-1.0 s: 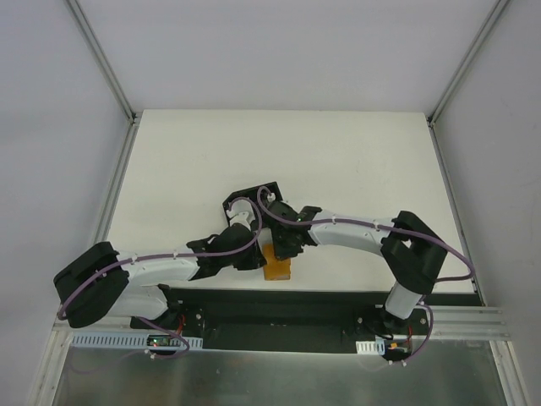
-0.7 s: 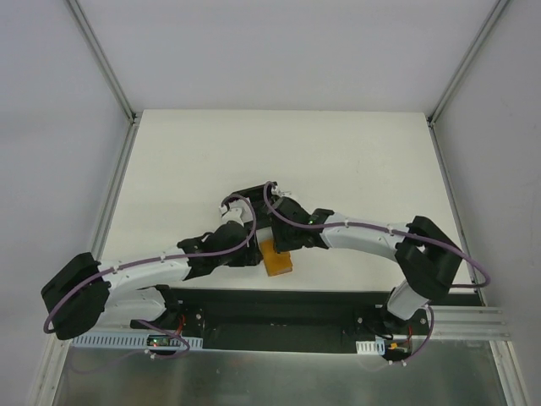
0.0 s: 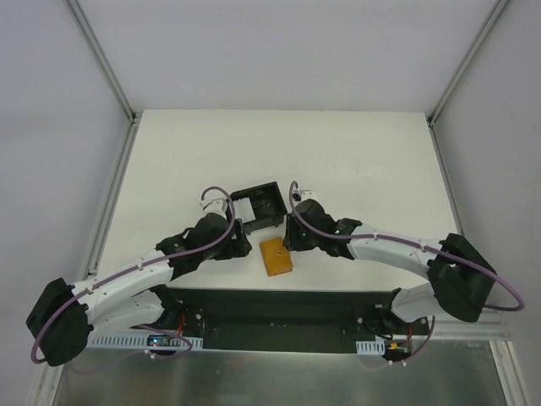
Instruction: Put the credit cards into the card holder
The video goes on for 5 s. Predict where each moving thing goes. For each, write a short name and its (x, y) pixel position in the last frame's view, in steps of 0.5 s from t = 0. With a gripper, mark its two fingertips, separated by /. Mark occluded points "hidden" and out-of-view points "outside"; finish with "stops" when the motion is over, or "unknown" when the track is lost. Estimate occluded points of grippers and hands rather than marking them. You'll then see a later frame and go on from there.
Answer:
robot's left gripper: (229, 248)/(250, 246) (238, 255)/(258, 253) (247, 252)/(264, 250) (254, 251)/(265, 250) (258, 250)/(266, 248) (258, 249)/(266, 248) (244, 244)/(265, 243) (221, 228)/(248, 225) (171, 220)/(196, 205) (169, 219)/(194, 204) (166, 212)/(191, 196)
robot's right gripper: (285, 243)/(292, 242) (278, 248)/(282, 247) (277, 248)/(280, 248) (275, 251)/(278, 251) (275, 252)/(277, 251) (276, 254)/(277, 253) (269, 247)/(276, 245) (280, 226)/(299, 221) (350, 208)/(378, 216) (379, 213)/(407, 223) (384, 209)/(411, 217)

